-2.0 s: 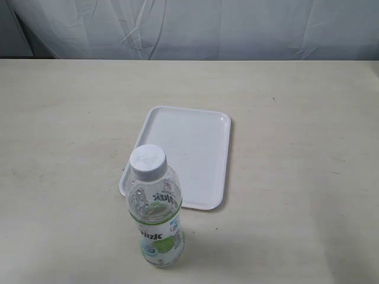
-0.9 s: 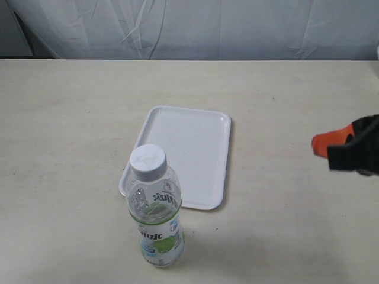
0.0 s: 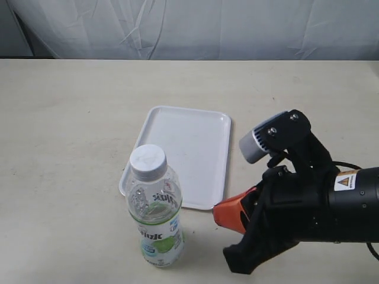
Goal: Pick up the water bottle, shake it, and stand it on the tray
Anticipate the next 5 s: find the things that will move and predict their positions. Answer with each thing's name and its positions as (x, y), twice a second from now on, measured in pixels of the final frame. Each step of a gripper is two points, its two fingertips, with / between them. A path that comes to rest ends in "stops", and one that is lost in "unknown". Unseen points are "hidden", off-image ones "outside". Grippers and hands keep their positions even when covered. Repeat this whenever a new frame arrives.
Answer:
clear water bottle with white cap: (156, 208) (156, 208) (156, 208) (156, 208) (155, 208) (151, 202) (149, 182) (218, 138) (246, 122) (245, 110) (244, 99)
robot's right gripper: (216, 214)/(216, 214) (214, 217)/(215, 216) (186, 263)/(232, 219) (152, 243)/(198, 181) (129, 235)/(176, 178) (136, 228)/(166, 192) (124, 206)/(161, 171) (200, 150)/(242, 136) (199, 144)/(241, 124) (184, 127)/(229, 112) (195, 133)/(237, 111)

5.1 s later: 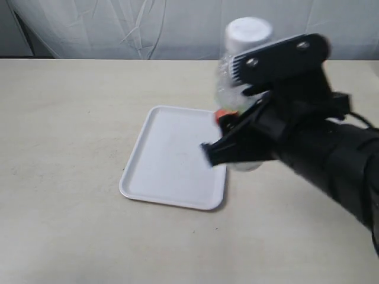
clear water bottle with white cap: (244, 97) (221, 94) (221, 109) (218, 110) (221, 93) (207, 96) (191, 87) (186, 84) (187, 66) (189, 66) (191, 70)
robot's right gripper: (228, 112)/(274, 95) (180, 121)/(224, 99) (191, 135)/(235, 118) (193, 100)/(240, 78) (176, 135)/(213, 111) (181, 128)/(204, 105) (157, 100)/(183, 92) (167, 95)/(195, 89) (167, 67)/(194, 69) (155, 81)/(180, 74) (116, 81)/(149, 66)

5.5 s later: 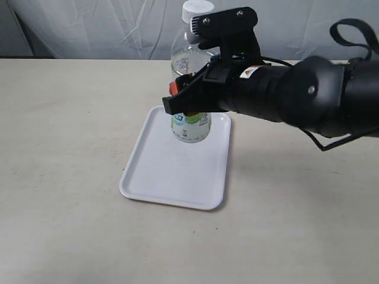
clear water bottle with white cap: (192, 75) (177, 104) (174, 116) stops
robot's right gripper: (174, 88)/(208, 76) (156, 123)/(183, 103) (160, 131)/(185, 113) (159, 146)/(199, 119) (173, 152)/(218, 126) (266, 149)/(270, 148) (344, 118)/(348, 117) outside outside stops

